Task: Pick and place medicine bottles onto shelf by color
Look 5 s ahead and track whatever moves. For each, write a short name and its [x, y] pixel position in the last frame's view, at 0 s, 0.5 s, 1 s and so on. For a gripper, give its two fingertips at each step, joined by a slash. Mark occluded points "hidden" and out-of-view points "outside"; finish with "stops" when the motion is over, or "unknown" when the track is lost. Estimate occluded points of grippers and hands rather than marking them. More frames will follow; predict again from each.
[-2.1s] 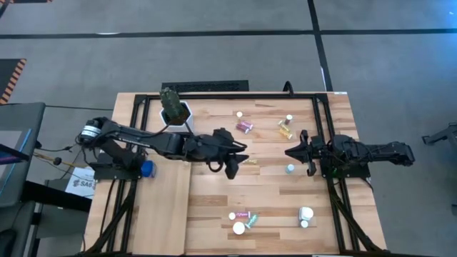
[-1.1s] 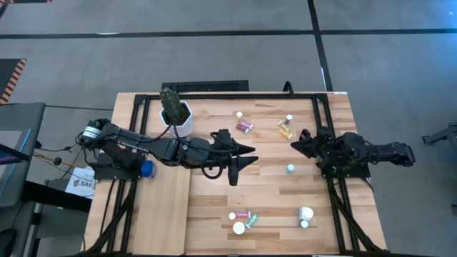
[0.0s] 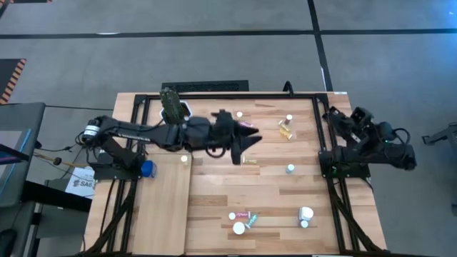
robot's left gripper: [259, 130]/[262, 136] [261, 124]/[262, 130] [257, 142]/[259, 149] [256, 147]/[257, 155] [254, 152]/[256, 161] [254, 146]/[256, 154] [254, 145]/[256, 154] [254, 146]/[256, 154] [253, 144]/[256, 152] stops
robot's right gripper: [330, 111]/[328, 110] [326, 102]/[324, 101] [329, 103]/[326, 102] [290, 122]/[290, 121] [282, 133]/[283, 132] [279, 135]/[279, 134] [282, 148]/[282, 147] [292, 168]/[293, 167] [293, 171]/[294, 169] [292, 169]/[293, 168] [292, 168]/[295, 164]

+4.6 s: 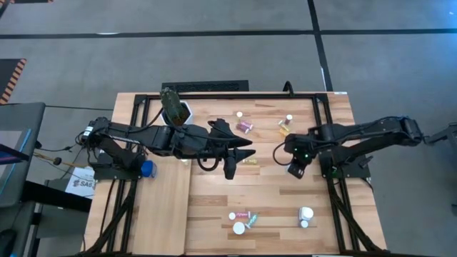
robot's left gripper: [252, 143]/[255, 151] [252, 141]/[255, 149] [252, 142]/[255, 150] [250, 145]/[253, 153] [249, 145]/[253, 153] [249, 148]/[252, 155] [248, 160]/[251, 168] [247, 175]/[249, 184] [246, 181]/[247, 191] stops
robot's right gripper: [292, 169]/[293, 167] [292, 169]/[296, 163] [289, 166]/[295, 159] [289, 170]/[295, 162] [289, 171]/[294, 163] [289, 169]/[291, 165] [267, 165]/[270, 160] [238, 169]/[241, 163] [227, 173]/[230, 168] stops

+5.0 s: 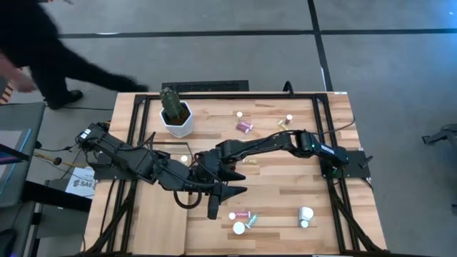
yellow medicine bottle with white cap: [250, 161] hidden hidden hidden hidden hidden hidden hidden [267, 146] [265, 149] [263, 151]
robot's left gripper: [246, 179]/[247, 189] [246, 179]/[247, 189] [246, 179]/[247, 189] [247, 171]/[249, 181] [246, 168]/[249, 177] [245, 166]/[248, 175] [243, 153]/[248, 161] [249, 141]/[254, 153] [253, 137]/[260, 152] [256, 144]/[261, 159] [257, 143]/[261, 157]
robot's right gripper: [226, 176]/[229, 170] [235, 172]/[237, 162] [255, 168]/[256, 158] [258, 167]/[258, 158] [253, 166]/[253, 158] [253, 166]/[253, 161] [262, 157]/[262, 152] [268, 142]/[268, 136] [266, 153]/[265, 147] [260, 158]/[259, 151] [261, 158]/[260, 152]

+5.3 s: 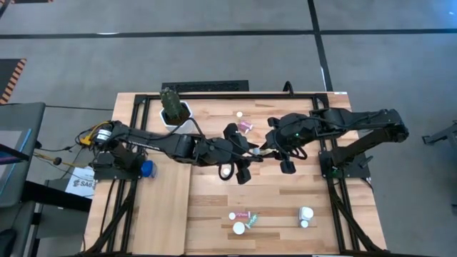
yellow medicine bottle with white cap: [263, 152] [263, 153] [250, 158] hidden hidden hidden hidden hidden hidden hidden hidden
robot's left gripper: [259, 148]/[261, 155] [260, 151]/[261, 157] [248, 153]/[251, 158] [198, 180]/[201, 184] [172, 188]/[176, 192] [151, 192]/[156, 194] [147, 188]/[152, 189] [146, 187]/[151, 188] [145, 188]/[153, 189] [146, 187]/[156, 188] [153, 182]/[163, 184]
robot's right gripper: [262, 158]/[260, 152] [268, 159]/[266, 151] [297, 155]/[294, 143] [302, 148]/[300, 137] stops

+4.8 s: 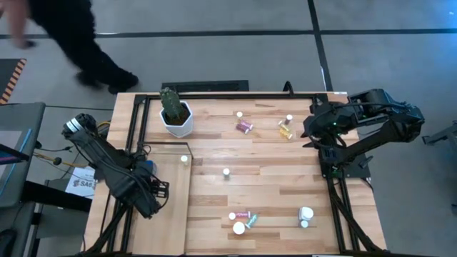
robot's left gripper: [145, 186]/[155, 187] [172, 172]/[181, 174] [217, 168]/[222, 174] [227, 164]/[231, 171] [226, 163]/[230, 171] [227, 166]/[229, 176] [226, 164]/[228, 175] [225, 167]/[227, 178] [227, 167]/[229, 178] [225, 170]/[226, 177] [225, 172]/[226, 176]
robot's right gripper: [304, 148]/[302, 138] [304, 150]/[304, 141] [299, 158]/[301, 150] stops

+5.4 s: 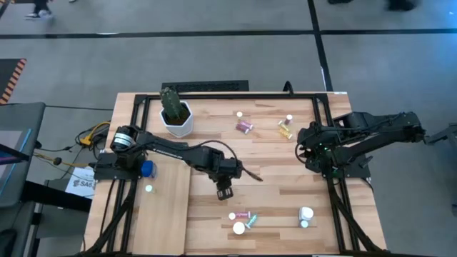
robot's left gripper: [226, 181]/[226, 185] [193, 182]/[195, 186] [168, 170]/[171, 173] [165, 167]/[168, 170] [166, 167]/[168, 171] [163, 167]/[164, 171] [166, 169]/[167, 173] [166, 168]/[167, 172] [166, 170]/[167, 174] [164, 169]/[165, 173] [162, 167]/[165, 174]

